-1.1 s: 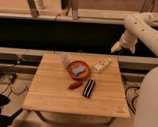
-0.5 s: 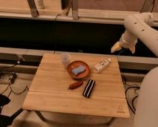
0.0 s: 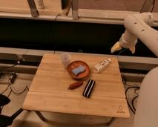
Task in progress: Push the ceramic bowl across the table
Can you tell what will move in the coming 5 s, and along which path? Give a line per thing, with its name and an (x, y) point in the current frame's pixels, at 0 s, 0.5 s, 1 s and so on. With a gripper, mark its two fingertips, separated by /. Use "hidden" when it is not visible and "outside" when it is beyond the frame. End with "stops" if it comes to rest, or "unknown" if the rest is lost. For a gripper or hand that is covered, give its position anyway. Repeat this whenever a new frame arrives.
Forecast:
brown ceramic bowl: (78, 70) (78, 70) (78, 70) (78, 70) (78, 70) (78, 70) (78, 70) (78, 70) (78, 70) (75, 70) (74, 68)
blue sponge: (79, 70) (79, 70) (79, 70) (79, 70) (79, 70) (79, 70) (79, 70) (79, 70) (78, 70) (76, 70) (74, 68)
clear plastic cup: (65, 61) (65, 61) (65, 61) (65, 61) (65, 61) (65, 61) (65, 61) (65, 61) (65, 60) (64, 59) (62, 58)
robot's right gripper: (112, 53)/(129, 53) (112, 53)/(129, 53) (117, 54)/(123, 54) (113, 57)/(114, 56) (102, 64)/(103, 63) (96, 70)/(96, 69) (95, 75)/(95, 74) (93, 77)/(93, 77) (87, 80)/(88, 79) (80, 81)/(81, 81) (74, 82)/(75, 82)

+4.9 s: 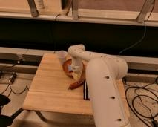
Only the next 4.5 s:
brown ceramic bowl: (73, 68) (74, 66) (75, 64) (75, 64) (76, 64) (76, 64) (76, 64) (76, 64) (76, 64) (70, 64)
blue sponge: (74, 68) (75, 67) (76, 65) (76, 65) (76, 65) (76, 65) (76, 65) (76, 65) (76, 65) (71, 65)
clear plastic cup: (62, 58) (62, 57) (62, 57) (62, 57) (62, 57) (62, 57) (62, 57) (62, 57) (62, 57) (57, 56)
robot's right gripper: (76, 81)/(76, 81) (70, 85)/(70, 84) (74, 73)/(74, 73) (90, 53)/(90, 52) (90, 52)/(90, 52) (86, 54)/(87, 53) (93, 56)/(93, 56) (92, 61)/(93, 61) (89, 65)/(90, 65) (84, 66)/(84, 66)

